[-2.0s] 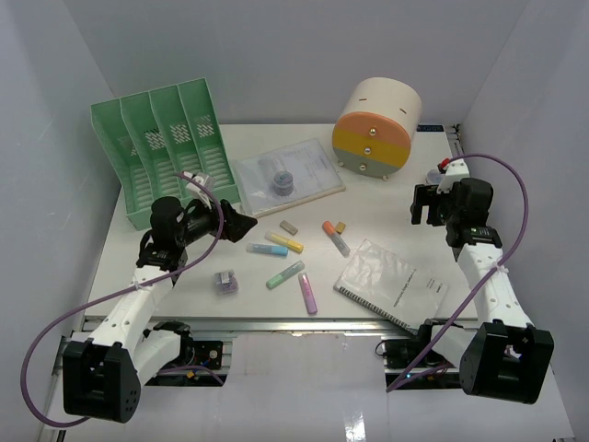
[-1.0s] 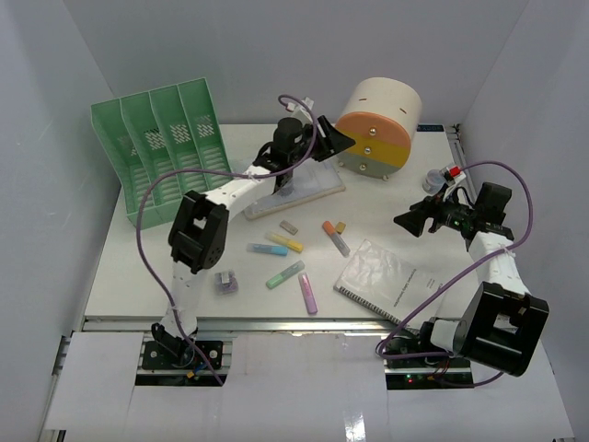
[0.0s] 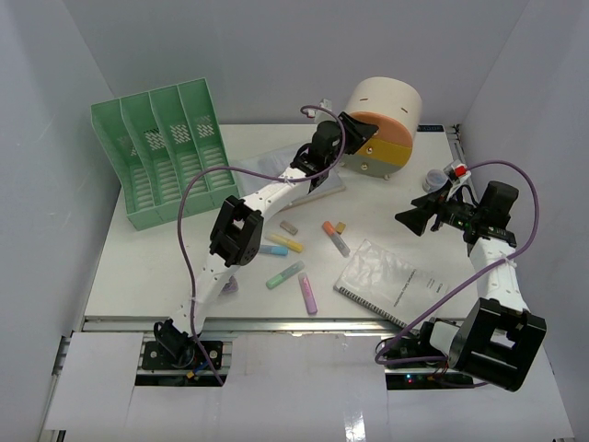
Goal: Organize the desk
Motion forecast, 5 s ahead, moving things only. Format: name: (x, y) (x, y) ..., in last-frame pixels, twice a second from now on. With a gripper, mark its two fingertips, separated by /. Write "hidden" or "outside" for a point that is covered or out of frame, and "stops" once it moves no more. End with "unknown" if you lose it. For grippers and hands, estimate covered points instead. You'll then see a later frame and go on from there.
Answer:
orange drawer: (375, 125) (374, 130) (371, 138) stops
orange highlighter: (336, 239) (336, 239) (336, 239) (336, 239) (336, 239) (336, 239) (336, 238) (342, 208) (362, 136) hidden hidden
robot's left gripper: (370, 132)/(376, 126) (370, 132)/(374, 128) (359, 158)/(363, 156) (357, 160)/(372, 151) (326, 177)/(346, 174) (258, 221)/(282, 224) (242, 254)/(265, 252) (247, 264)/(269, 263) (254, 262)/(276, 262) stops
robot's right gripper: (396, 214)/(411, 201) (397, 214)/(413, 201) (398, 214)/(414, 201) (397, 219)/(413, 206) (368, 238)/(379, 217) (338, 248)/(352, 230) (337, 244)/(342, 238) (332, 249)/(335, 244) (354, 140)/(358, 133) (373, 132)/(377, 126) (373, 134)/(392, 116)

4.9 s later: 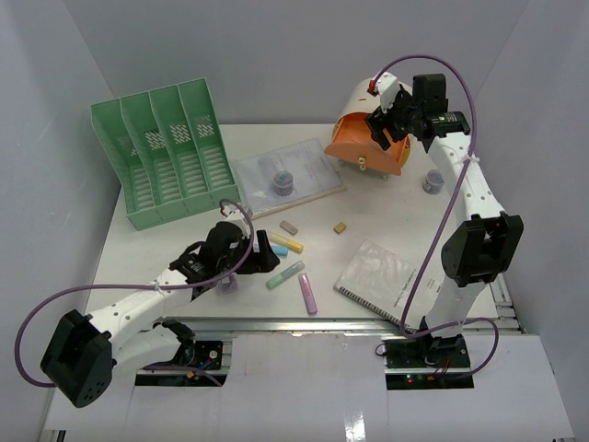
blue highlighter: (267, 250) (267, 250) (268, 249) (268, 249) (264, 253) (315, 161) (364, 122) (364, 121) (365, 128) (371, 139) (371, 140)
robot's left gripper: (255, 261)/(278, 261) (254, 266)/(271, 253) (253, 252)/(262, 241) (253, 251)/(264, 239) (255, 249)/(260, 244) (299, 158)/(304, 153) (355, 110)/(358, 104) (351, 114)/(354, 108) (353, 122)/(359, 109) (348, 115)/(360, 100) (236, 178)/(263, 180)
robot's right gripper: (373, 137)/(391, 118) (373, 185)/(389, 164) (368, 216)/(380, 196) (369, 215)/(382, 194) (375, 213)/(389, 192) (384, 209)/(399, 189) (396, 205)/(414, 187) (397, 205)/(415, 187) (400, 205)/(418, 187) (395, 215)/(409, 195) (327, 251)/(332, 227)

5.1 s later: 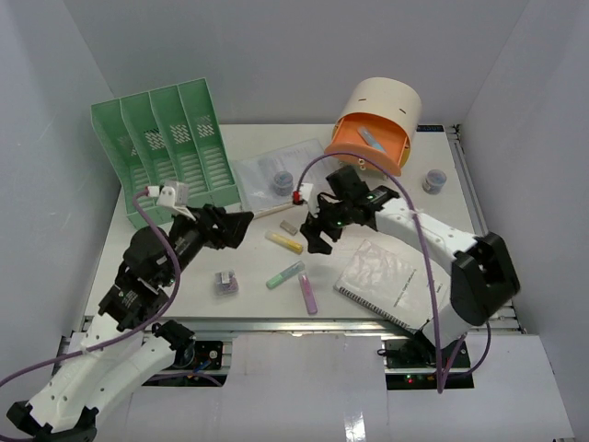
yellow highlighter: (284, 241) (284, 241) (284, 240) (315, 197) (362, 134) (388, 109) (374, 124) hidden hidden hidden hidden
green highlighter: (285, 274) (285, 274) (285, 274) (285, 274) (285, 274) (285, 274) (285, 274) (285, 274) (285, 274) (304, 239) (345, 164)
robot's left gripper: (227, 207)/(252, 212) (222, 238)/(247, 244) (221, 247)/(245, 252) (229, 250)/(252, 256) (249, 256)/(271, 264) (261, 254)/(283, 263) (260, 255)/(282, 266) (260, 266)/(283, 276) (279, 266)/(296, 278) (285, 266)/(290, 270) (344, 167)/(351, 170)
robot's right gripper: (308, 251)/(316, 229) (289, 254)/(299, 237) (293, 247)/(296, 241) (291, 252)/(292, 246) (348, 155)/(352, 147) (396, 132)/(402, 125) (378, 145)/(388, 133) (375, 155)/(390, 135) (361, 232)/(368, 212) (368, 235)/(375, 213) (383, 227)/(396, 209)

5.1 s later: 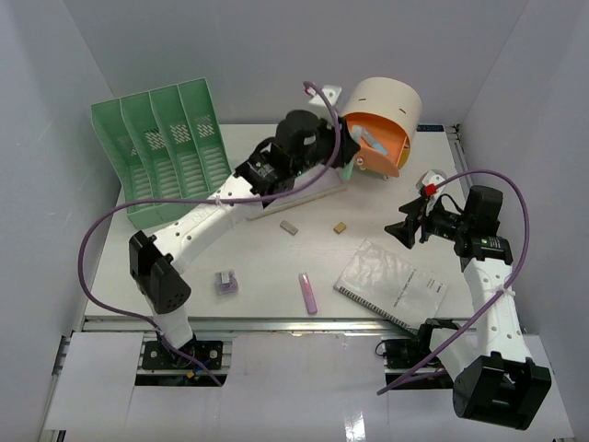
green highlighter: (351, 154) (354, 110) (366, 112) (364, 126) (358, 141) stops
pink highlighter: (307, 293) (307, 293) (307, 293) (307, 293) (307, 293) (307, 293) (309, 291) (313, 287) (311, 276) hidden hidden
robot's left gripper: (350, 142)/(357, 144) (357, 99)/(362, 94) (359, 107)/(362, 102) (358, 118)/(366, 107) (344, 113)/(365, 102) (238, 186)/(268, 191) (215, 228)/(244, 233) (213, 232)/(241, 236) (216, 233)/(244, 240) stops
robot's right gripper: (384, 227)/(398, 209) (386, 225)/(400, 207) (386, 225)/(400, 207) (386, 225)/(400, 207) (378, 234)/(389, 216) (315, 292)/(323, 267) (294, 299)/(309, 278) (301, 288)/(305, 282) (292, 247)/(294, 240) (351, 123)/(356, 116) (362, 125)/(376, 109)

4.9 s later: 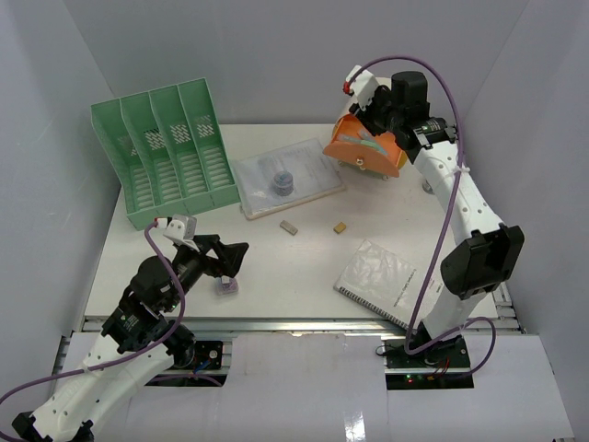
orange drawer: (366, 144) (366, 144) (366, 144) (370, 139) (376, 129) (382, 122) stops
robot's left gripper: (220, 235)/(247, 242) (221, 235)/(248, 243) (221, 235)/(248, 243) (221, 235)/(248, 243) (221, 235)/(248, 243) (244, 235)/(267, 247) (327, 190)/(342, 193) (366, 151)/(375, 147) (367, 148)/(376, 141) (370, 149)/(376, 144) (372, 146)/(376, 142)
robot's right gripper: (362, 117)/(371, 107) (353, 130)/(362, 117) (336, 177)/(336, 176) (355, 172)/(358, 165) (358, 156)/(368, 137) (351, 167)/(361, 148) (394, 211)/(402, 207) (410, 202)/(415, 200) stops

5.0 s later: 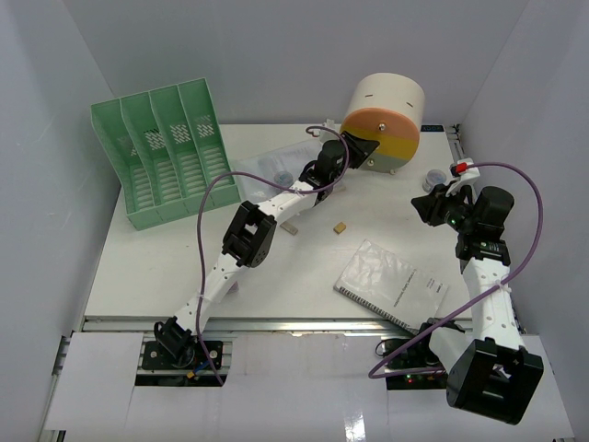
yellow drawer: (380, 142) (374, 148) (367, 156) stops
round clear jar of paper clips: (434, 181) (434, 181) (434, 181) (434, 181) hidden (434, 181) (432, 181) (418, 175) (403, 166) (395, 160) (378, 160)
robot's left gripper: (373, 146)/(376, 142) (365, 158)/(368, 155) (358, 172)/(361, 169) (340, 173)/(354, 166) (271, 177)/(296, 188) (242, 202)/(269, 217) (240, 204)/(267, 218) (238, 211)/(266, 222) (238, 211)/(266, 222) (239, 211)/(266, 222) (251, 206)/(277, 211)
robot's right gripper: (412, 199)/(418, 198) (412, 202)/(417, 201) (405, 205)/(413, 201) (394, 219)/(409, 209) (427, 183)/(455, 186) (429, 171)/(456, 175) (427, 176)/(446, 180) (422, 185)/(442, 184) (386, 159)/(407, 150) (384, 155)/(404, 147) (380, 156)/(408, 144)

